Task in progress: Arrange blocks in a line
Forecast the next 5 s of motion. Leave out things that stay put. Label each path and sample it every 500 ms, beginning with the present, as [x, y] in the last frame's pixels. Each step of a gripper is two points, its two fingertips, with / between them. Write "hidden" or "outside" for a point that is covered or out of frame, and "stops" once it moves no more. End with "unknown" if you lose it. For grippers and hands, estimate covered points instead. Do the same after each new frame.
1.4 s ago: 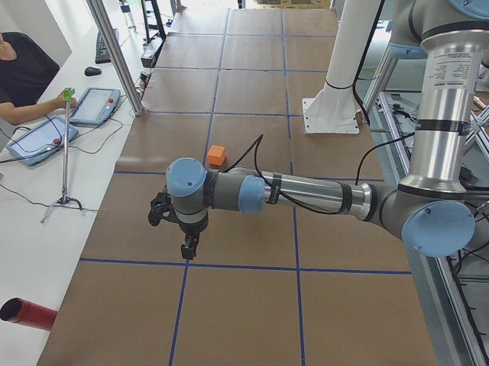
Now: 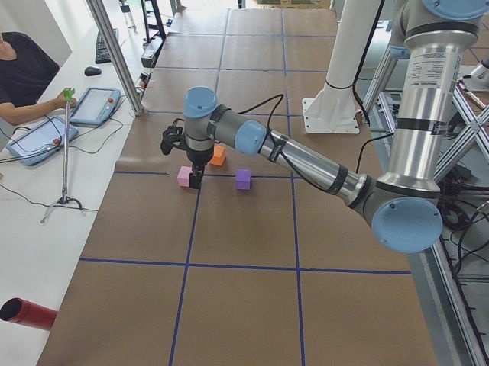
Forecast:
robot's left gripper: [196, 188]/[203, 166] [205, 149]/[212, 131] [206, 147]/[214, 131] [213, 153]/[221, 139] [212, 158]/[220, 144] [213, 160]/[219, 146] [213, 160]/[219, 145] [216, 161]/[222, 147] stops

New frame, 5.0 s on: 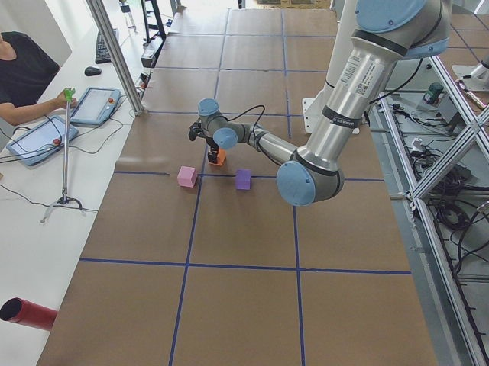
orange cube: [217, 156] [213, 150] [208, 145] [205, 143] [209, 160] [212, 171] [213, 173] [215, 176] stops
robot's left gripper: [215, 164]/[221, 149] [213, 160]/[216, 150] [205, 149]/[208, 139] [206, 151]/[209, 142] [212, 171]/[215, 161] [211, 182]/[213, 171] [210, 185]/[212, 174] [215, 183]/[216, 173] [215, 186]/[218, 173] [215, 187]/[218, 171] [210, 181]/[213, 164]

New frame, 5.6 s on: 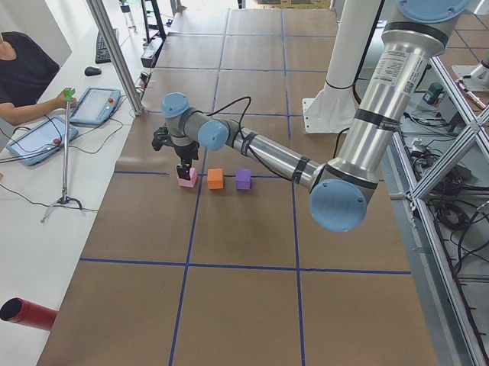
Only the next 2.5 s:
robot's left gripper: [187, 181]/[195, 162] [175, 230]/[189, 208] [183, 276]/[195, 249] [197, 296]/[207, 267] [206, 292]/[214, 263] [203, 277]/[209, 248]

